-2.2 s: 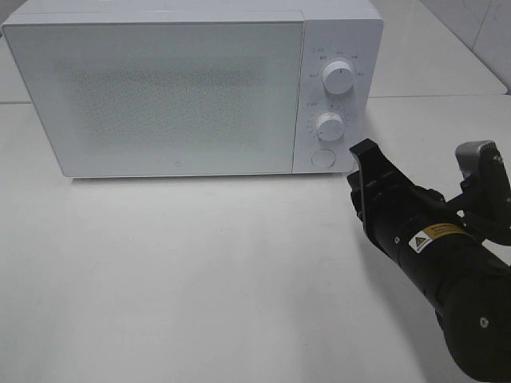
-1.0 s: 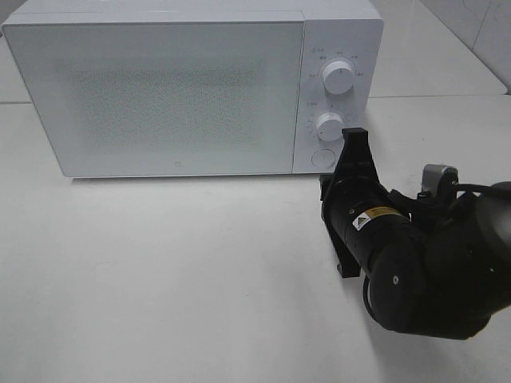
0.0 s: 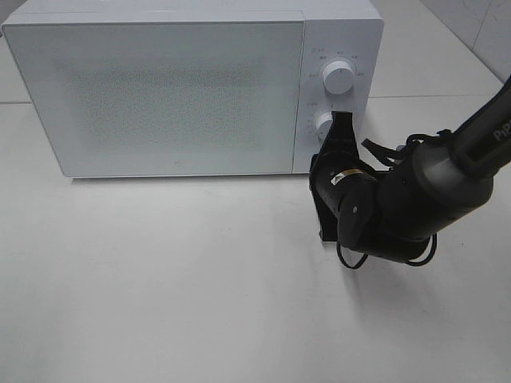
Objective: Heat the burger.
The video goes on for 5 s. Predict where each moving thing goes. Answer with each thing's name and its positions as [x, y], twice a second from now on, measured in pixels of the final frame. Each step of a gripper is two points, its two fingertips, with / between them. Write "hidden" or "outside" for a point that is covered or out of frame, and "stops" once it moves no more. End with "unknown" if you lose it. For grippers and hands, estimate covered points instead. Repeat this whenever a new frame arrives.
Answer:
white microwave door: [163, 98] [163, 98] [163, 98] [162, 113] [137, 152] [113, 169] stops
right gripper: [320, 158]/[321, 164] [321, 158]/[322, 163] [322, 157]/[323, 163] [322, 156]/[323, 161] [322, 156]/[323, 161] [323, 156]/[323, 162] [321, 152]/[322, 159] [331, 169]/[344, 183] [342, 186]/[365, 207] [383, 211]/[406, 228] [422, 197]/[421, 225]

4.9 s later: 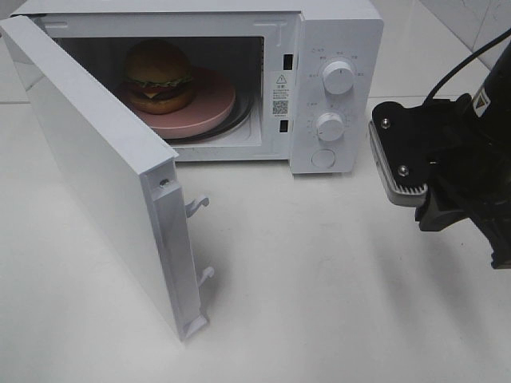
right gripper: [423, 199]/[423, 226] [415, 185]/[411, 224] [365, 161]/[365, 200] [315, 137]/[319, 176] [276, 126]/[286, 164] [242, 120]/[254, 158] [216, 117]/[228, 153] [198, 112]/[208, 150] [187, 112]/[196, 144] [188, 116]/[195, 141] [190, 121]/[194, 138]

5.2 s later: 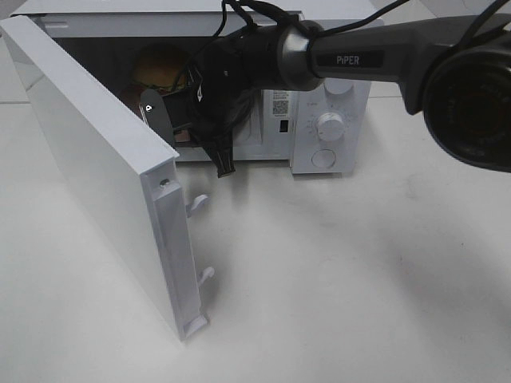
pink plate: [176, 106] [176, 115] [177, 123] [177, 131] [208, 147] [240, 163] [272, 171] [323, 184] [386, 183] [444, 170] [500, 155]
burger: [164, 81] [163, 92] [162, 104] [161, 116] [188, 127] [214, 139] [248, 138] [295, 144] [357, 136] [427, 124] [497, 113]
right gripper: [190, 123]/[193, 137] [199, 129]/[202, 141] [208, 133]/[211, 145] [217, 138]/[220, 148] [252, 166]/[256, 177] [287, 194]/[292, 205] [320, 212]/[329, 223] [368, 233]/[380, 249] [423, 235]/[432, 255] outside outside

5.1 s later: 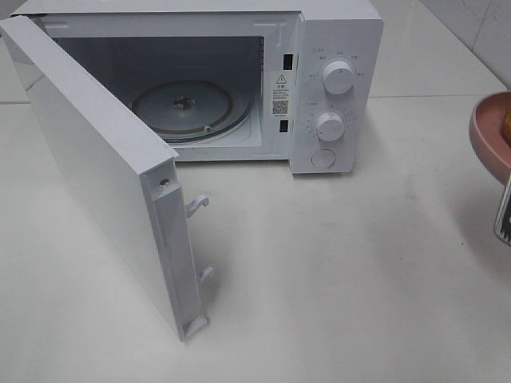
pink plate: [509, 152] hidden hidden hidden hidden [509, 267] stops
right gripper: outside outside [509, 269]/[509, 286] [509, 275]/[507, 297] [500, 274]/[489, 306] [495, 268]/[476, 306] [505, 245]/[487, 274] [509, 231]/[493, 255] outside outside outside

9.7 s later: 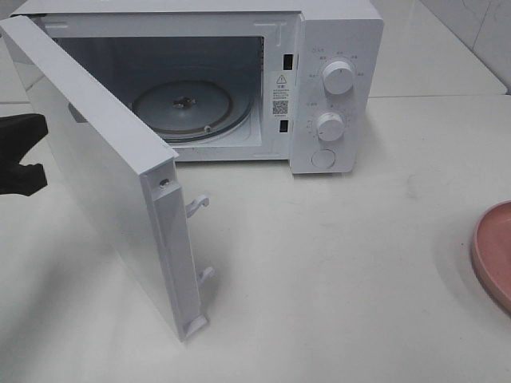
white microwave door: [113, 169] [143, 148] [163, 109] [163, 103] [163, 98] stops
left gripper: [41, 120]/[46, 128] [102, 118]/[108, 124] [164, 89]/[171, 93] [194, 83]/[201, 86] [224, 77]/[231, 80] [254, 132]/[266, 136] outside outside outside outside outside

